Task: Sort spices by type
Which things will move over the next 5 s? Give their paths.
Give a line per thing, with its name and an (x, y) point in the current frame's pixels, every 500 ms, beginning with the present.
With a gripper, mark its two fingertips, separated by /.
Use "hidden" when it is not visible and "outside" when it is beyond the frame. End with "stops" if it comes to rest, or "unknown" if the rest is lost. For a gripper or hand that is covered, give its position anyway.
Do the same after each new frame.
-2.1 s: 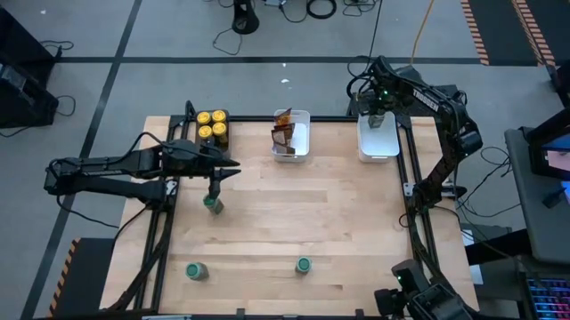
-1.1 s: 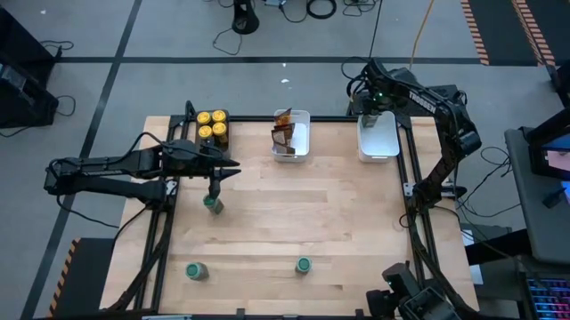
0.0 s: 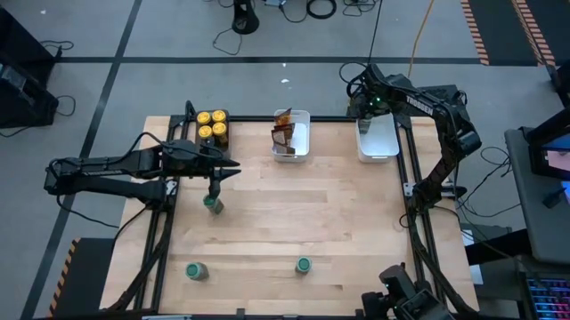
robot's left gripper: (241, 164)/(242, 170) (241, 164)/(241, 171) (241, 168)/(242, 174) (243, 168)/(243, 173) (244, 192)/(244, 197) (236, 218)/(234, 225) (229, 206)/(228, 213) (233, 208)/(232, 215) stops
robot's right gripper: (360, 117)/(372, 115) (359, 111)/(372, 109) (322, 118)/(331, 114) (296, 177)/(300, 166) (298, 237)/(295, 220) (291, 260)/(288, 243) (293, 272)/(291, 255) (298, 270)/(297, 252) (300, 270)/(301, 250) (304, 277)/(303, 256) (303, 276)/(302, 255)

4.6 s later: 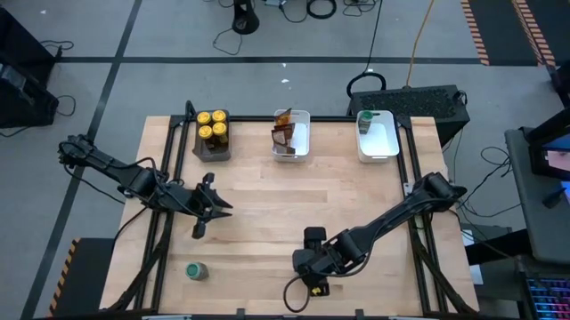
robot's left gripper: (233, 208)/(232, 215) (234, 207)/(233, 214) (234, 207)/(233, 214) (234, 207)/(233, 214) (234, 207)/(233, 214) (238, 209)/(236, 216) (237, 199)/(235, 206) (238, 161)/(240, 168) (232, 142)/(235, 148) (219, 139)/(221, 145) (219, 139)/(221, 145)
robot's right gripper: (304, 275)/(303, 254) (302, 275)/(302, 254) (302, 272)/(302, 255) (301, 270)/(302, 257) (295, 250)/(298, 237) (309, 195)/(315, 185) (339, 155)/(349, 149) (367, 120)/(378, 115) (382, 111)/(393, 107) stops

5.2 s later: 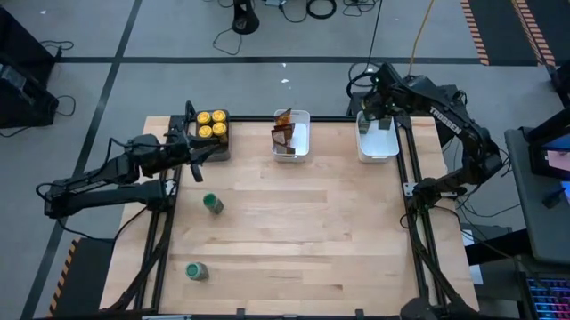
green-capped spice jar: (386, 118) (379, 119) (376, 123) (375, 123) (374, 124) (375, 124) (375, 124) hidden hidden hidden hidden
robot's right gripper: (380, 112)/(391, 109) (376, 114)/(386, 112) (372, 119)/(382, 117) (370, 119)/(380, 117) (369, 120)/(382, 117) (369, 109)/(382, 106) (358, 120)/(370, 117) (366, 139)/(368, 139) (372, 136)/(372, 136) (375, 127)/(375, 127) (375, 128)/(375, 128)

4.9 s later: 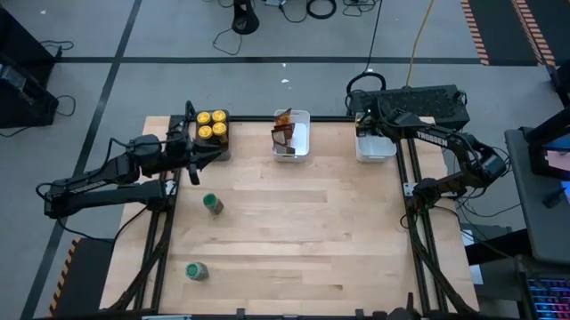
robot's left gripper: (221, 147)/(223, 152) (223, 155)/(224, 160) (216, 176)/(217, 181) (211, 202)/(210, 206) (209, 209)/(207, 215) (214, 203)/(212, 210) (213, 195)/(211, 212) (214, 191)/(214, 208) (215, 193)/(214, 210) stops
robot's right gripper: (377, 126)/(377, 126) (366, 130)/(366, 130) (323, 127)/(323, 127) (286, 156)/(287, 155) (272, 162)/(274, 153) (271, 163)/(274, 151) (272, 159)/(274, 148) (273, 159)/(275, 147) (276, 163)/(279, 151) stops

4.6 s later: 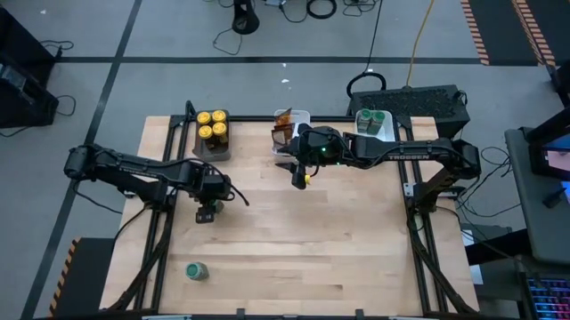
green-capped spice jar: (213, 204) (215, 202) (217, 200) (221, 197) (234, 195) (236, 194) (227, 198) (218, 197) (219, 196) (222, 196) (227, 196)
robot's left gripper: (214, 196)/(214, 210) (214, 195)/(214, 209) (217, 193)/(216, 207) (222, 190)/(221, 204) (235, 186)/(233, 200) (240, 186)/(237, 200) (230, 190)/(227, 204) (220, 190)/(217, 204) (220, 189)/(218, 203) (223, 189)/(220, 203) (233, 191)/(228, 205)
robot's right gripper: (276, 163)/(278, 151) (276, 163)/(278, 151) (276, 163)/(279, 151) (279, 164)/(281, 154) (299, 182)/(303, 172) (310, 183)/(314, 173) (297, 175)/(301, 165) (292, 166)/(297, 156) (294, 172)/(298, 162) (293, 176)/(298, 167) (294, 181)/(298, 171)

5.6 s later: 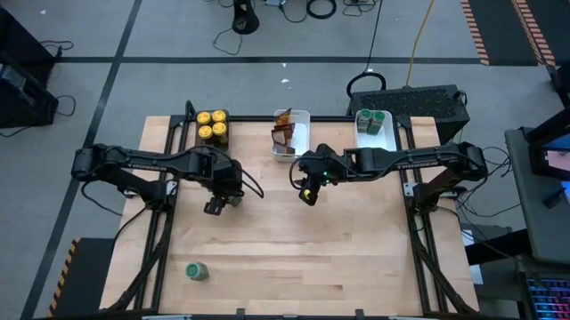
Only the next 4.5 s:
robot's left gripper: (234, 189)/(229, 203) (232, 188)/(227, 202) (232, 187)/(227, 201) (237, 190)/(232, 204) (237, 195)/(232, 209) (236, 195)/(230, 210) (234, 193)/(224, 213) (216, 176)/(212, 198) (204, 170)/(204, 192) (199, 169)/(202, 190)
robot's right gripper: (295, 181)/(300, 171) (295, 177)/(300, 167) (295, 175)/(300, 166) (295, 176)/(300, 166) (293, 175)/(298, 165) (293, 175)/(298, 165) (291, 176)/(295, 166) (270, 171)/(273, 156) (232, 192)/(232, 171) (226, 209)/(222, 189)

